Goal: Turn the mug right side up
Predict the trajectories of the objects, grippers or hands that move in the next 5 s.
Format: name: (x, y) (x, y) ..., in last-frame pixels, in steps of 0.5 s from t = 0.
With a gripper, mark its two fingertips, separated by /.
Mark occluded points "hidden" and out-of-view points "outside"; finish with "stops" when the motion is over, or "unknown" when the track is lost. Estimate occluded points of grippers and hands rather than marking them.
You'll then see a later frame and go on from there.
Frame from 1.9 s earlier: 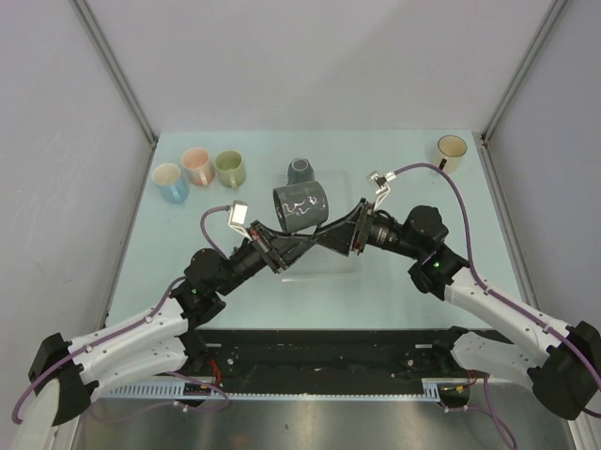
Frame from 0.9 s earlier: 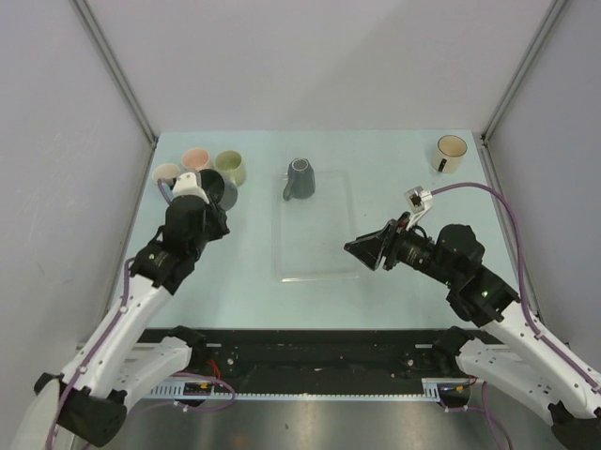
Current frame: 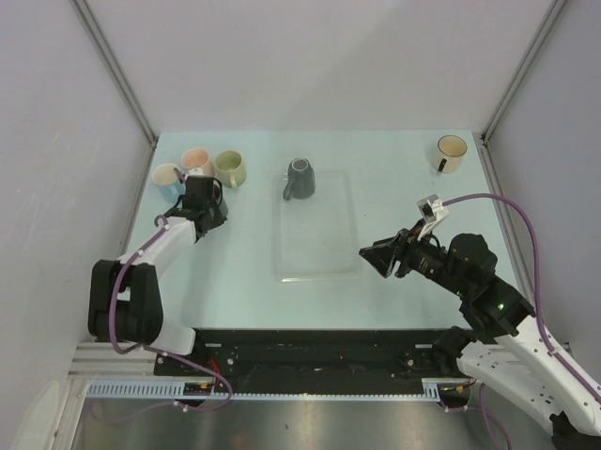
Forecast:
robot's left gripper: (212, 220)/(216, 218) (211, 217)/(215, 216) (212, 222)/(216, 220) (211, 222)/(221, 218) (207, 223)/(233, 211) (264, 198)/(292, 203) (269, 191)/(291, 197) (277, 183)/(295, 190) (283, 188)/(297, 194) (296, 189)/(302, 191) (295, 193)/(307, 199)

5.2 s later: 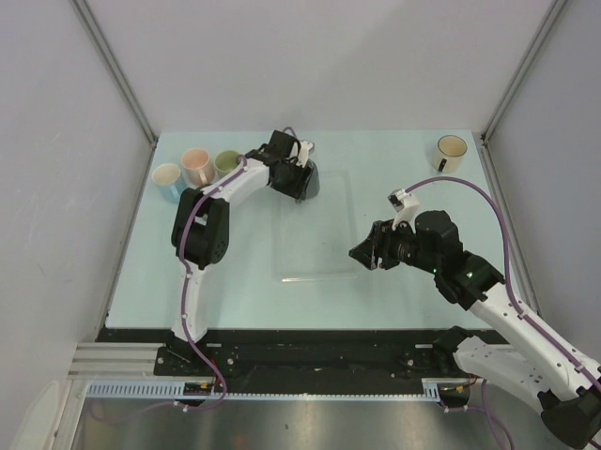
blue-grey faceted mug: (304, 179) (305, 179) (306, 179) (306, 179) (307, 179) (308, 180) (311, 188) (308, 187) (308, 187) (314, 190) (320, 194)
robot's left gripper: (291, 192)/(305, 198) (296, 181)/(308, 186) (294, 185)/(307, 190) (296, 185)/(305, 189) (298, 187)/(304, 189) (300, 189)/(304, 190) (304, 198)/(307, 199) (301, 200)/(304, 200) (311, 204)/(312, 204) (310, 205)/(310, 205) (318, 215)/(318, 215)
robot's right gripper: (350, 252)/(363, 247) (350, 252)/(363, 247) (351, 251)/(364, 247) (351, 251)/(364, 247) (351, 251)/(364, 247) (351, 251)/(364, 247) (352, 250)/(365, 246) (354, 248)/(368, 244) (338, 251)/(348, 246) (323, 243)/(328, 239) (314, 234)/(318, 230)

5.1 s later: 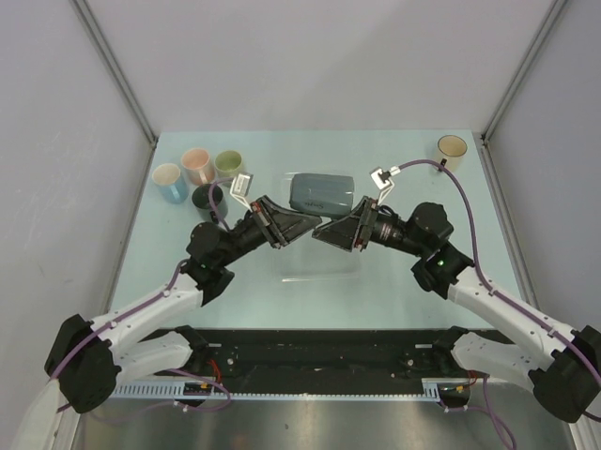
blue-grey faceted mug: (321, 194) (317, 191) (314, 192) (331, 185) (373, 162) (415, 140) (431, 163) (436, 182) (439, 181) stops
robot's left gripper: (320, 217)/(320, 218) (318, 214)/(318, 215) (316, 216)/(317, 217) (316, 219)/(318, 224) (268, 205)/(278, 215) (260, 231)/(278, 232) (259, 251)/(277, 250) (260, 258)/(277, 257) stops
robot's right gripper: (313, 232)/(317, 229) (312, 229)/(313, 227) (312, 229)/(312, 228) (313, 232)/(314, 231) (338, 208)/(340, 208) (408, 162)/(412, 164) (435, 184)/(439, 186) (431, 200)/(435, 201) (431, 199)/(435, 201) (429, 197)/(441, 202) (426, 191)/(447, 200)

